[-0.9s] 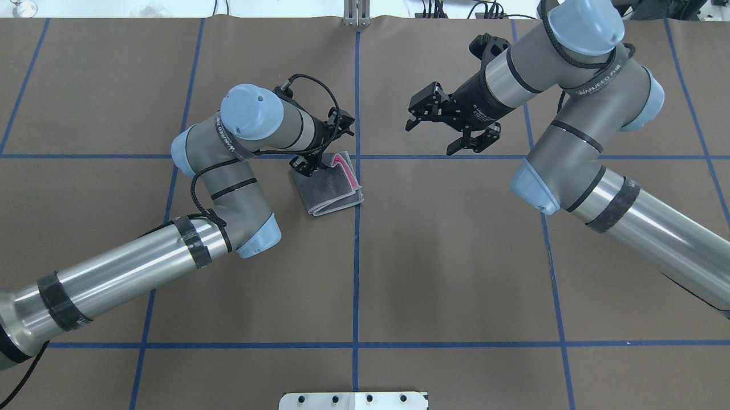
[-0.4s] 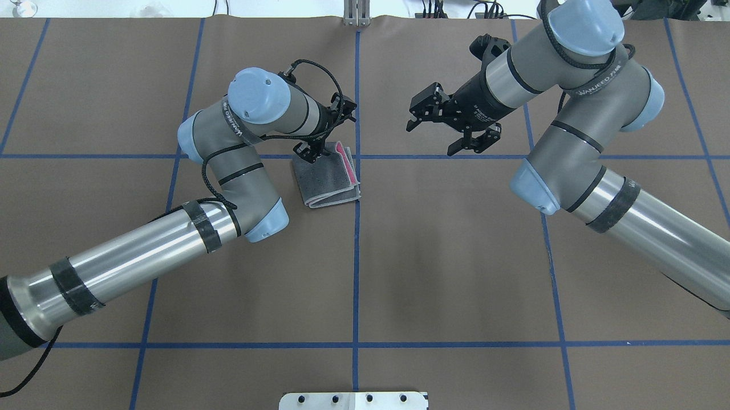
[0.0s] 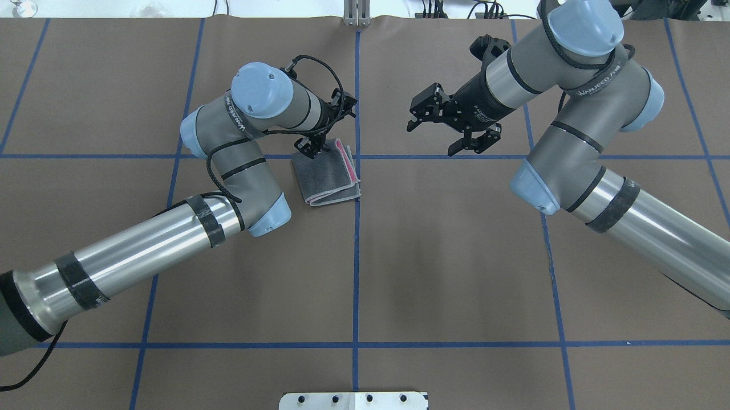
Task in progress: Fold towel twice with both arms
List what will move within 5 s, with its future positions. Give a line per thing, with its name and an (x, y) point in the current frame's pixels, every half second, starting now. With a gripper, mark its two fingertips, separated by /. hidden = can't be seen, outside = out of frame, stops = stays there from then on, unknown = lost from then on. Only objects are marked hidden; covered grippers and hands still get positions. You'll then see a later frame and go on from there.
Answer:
robot's left gripper: (328, 148)/(352, 117) (330, 143)/(354, 113) (333, 139)/(356, 109) (320, 107)/(345, 75) (256, 78)/(285, 48) (149, 66)/(185, 48) (68, 64)/(118, 64) outside/(18, 89) outside outside outside
robot's right gripper: (410, 129)/(448, 151) (410, 129)/(447, 151) (410, 126)/(447, 149) (415, 114)/(452, 137) (464, 89)/(500, 112) (532, 78)/(572, 91) (615, 92)/(663, 82) (669, 112)/(714, 98) (726, 157)/outside outside outside

